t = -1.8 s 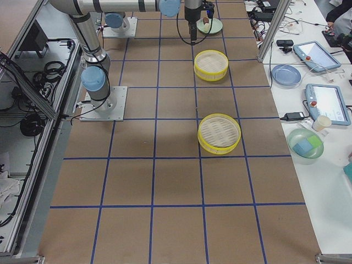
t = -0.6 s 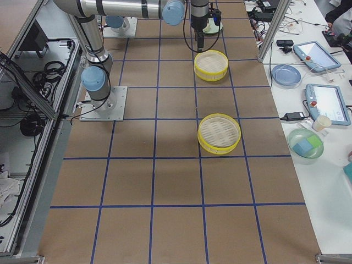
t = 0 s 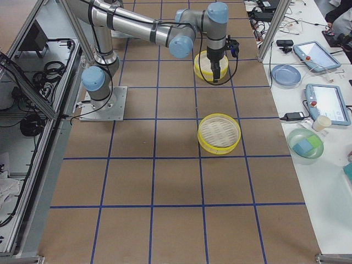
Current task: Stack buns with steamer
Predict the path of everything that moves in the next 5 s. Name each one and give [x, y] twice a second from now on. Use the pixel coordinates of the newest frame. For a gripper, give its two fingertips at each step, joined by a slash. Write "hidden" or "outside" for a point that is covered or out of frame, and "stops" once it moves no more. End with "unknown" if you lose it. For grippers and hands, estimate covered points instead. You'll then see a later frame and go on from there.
yellow steamer basket: [219, 134] [219, 134] [219, 134] [219, 134] [217, 135] [215, 136] [213, 136] [214, 136] [214, 132] [215, 129] [216, 126]
robot's left gripper: outside outside outside outside outside outside/[192, 2] [196, 0]/[196, 7] [203, 11]/[201, 17] [208, 19]/[205, 24] [208, 24]/[205, 29] [207, 27]/[206, 28]
robot's right gripper: [213, 71]/[216, 83] [222, 108]/[226, 122] [225, 134]/[230, 149] [221, 141]/[226, 156] [217, 144]/[221, 159] [218, 151]/[219, 155] [218, 152]/[219, 153] [220, 150]/[220, 152] [221, 147]/[221, 149] [219, 145]/[220, 146] [220, 143]/[220, 144]

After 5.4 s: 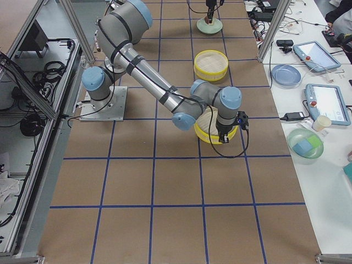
yellow steamer basket: [216, 124] [217, 116] [218, 109] [218, 103] [218, 97] [218, 83] [218, 66] [217, 54] [215, 56] [213, 58] [212, 58]
white bun: [210, 21] [213, 33] [216, 42] hidden hidden hidden hidden hidden hidden hidden hidden
robot's left gripper: [210, 23]/[210, 24] [217, 29]/[218, 30] [214, 45]/[215, 45] [210, 53]/[210, 54] [211, 45]/[213, 49] [212, 24]/[212, 31] [212, 14]/[208, 22] [209, 17]/[204, 23] [208, 18]/[202, 24] [208, 18]/[203, 24] [208, 21]/[207, 22]
robot's right gripper: [221, 140]/[221, 142] [221, 133]/[221, 134] [222, 124]/[222, 126] [220, 117]/[221, 119] [221, 111]/[221, 113] [221, 96]/[221, 97] [215, 74]/[215, 75] [213, 66]/[213, 66] [211, 66]/[210, 67] [209, 67]/[209, 68] [208, 69]/[208, 69]

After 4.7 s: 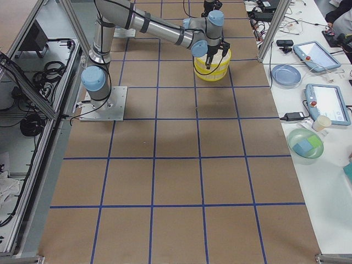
robot's left gripper: [208, 19]/[204, 23] [208, 21]/[207, 21] [211, 17]/[210, 18] [216, 15]/[215, 16] [216, 19]/[216, 20] [215, 23]/[215, 24] [214, 25]/[214, 26] [213, 25]/[213, 26] [213, 26]/[213, 27] [211, 35]/[212, 35] [211, 41]/[212, 42]
robot's right gripper: [208, 68]/[208, 69] [208, 69]/[208, 69] [209, 69]/[208, 69] [208, 69]/[208, 70] [208, 67]/[207, 68] [208, 67]/[208, 68] [209, 67]/[209, 68] [210, 68]/[209, 69] [212, 65]/[210, 71] [210, 55]/[208, 65] [191, 36]/[189, 46]

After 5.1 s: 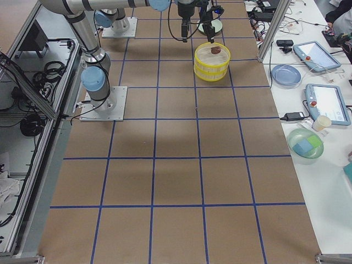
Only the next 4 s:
robot's left gripper: [211, 42]/[213, 42] [212, 35]/[217, 38] [216, 22]/[218, 25] [211, 4]/[212, 7] outside outside outside stops
robot's right gripper: [189, 33]/[187, 44] [186, 27]/[185, 37] [190, 30]/[192, 40] stops

